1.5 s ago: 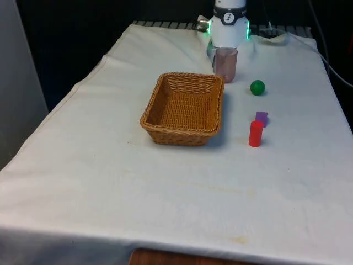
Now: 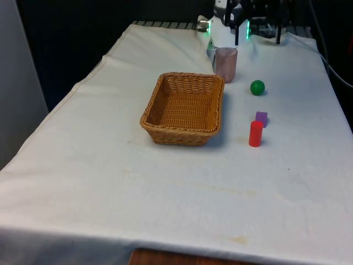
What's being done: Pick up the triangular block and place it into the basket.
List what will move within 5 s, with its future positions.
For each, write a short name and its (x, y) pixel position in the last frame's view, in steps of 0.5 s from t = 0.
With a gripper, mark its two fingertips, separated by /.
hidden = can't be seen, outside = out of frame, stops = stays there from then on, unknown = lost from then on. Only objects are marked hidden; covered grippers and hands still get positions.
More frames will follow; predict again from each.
purple triangular block: (261, 119) (261, 119) (261, 119) (261, 119) (261, 119) (261, 119) (261, 119) (264, 120) (266, 120) (267, 119) (270, 102)
black two-finger gripper: (237, 45)/(278, 44) (239, 61)/(279, 60) (242, 77)/(280, 77) (243, 90)/(280, 91) (244, 99)/(281, 101) (246, 106)/(283, 109) (248, 112)/(284, 114) (256, 117)/(277, 119) (259, 119)/(274, 120) (260, 118)/(274, 119) (263, 102)/(277, 103)

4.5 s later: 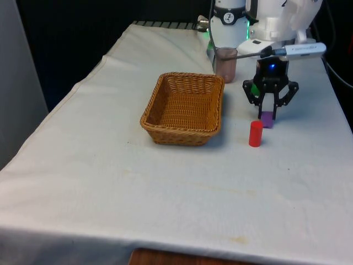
purple triangular block: (267, 119) (270, 102) (269, 86) (260, 77) (244, 72) (221, 73) (199, 76) (182, 92) (180, 102) (189, 108) (191, 110)
black two-finger gripper: (260, 118)/(274, 119) (263, 102)/(277, 103) (261, 86)/(277, 86) (252, 76)/(268, 77) (236, 72)/(251, 73) (214, 72)/(229, 73) (192, 76)/(206, 77) (176, 91)/(190, 93) (175, 100)/(188, 103) (167, 96)/(197, 102) (168, 89)/(203, 95)

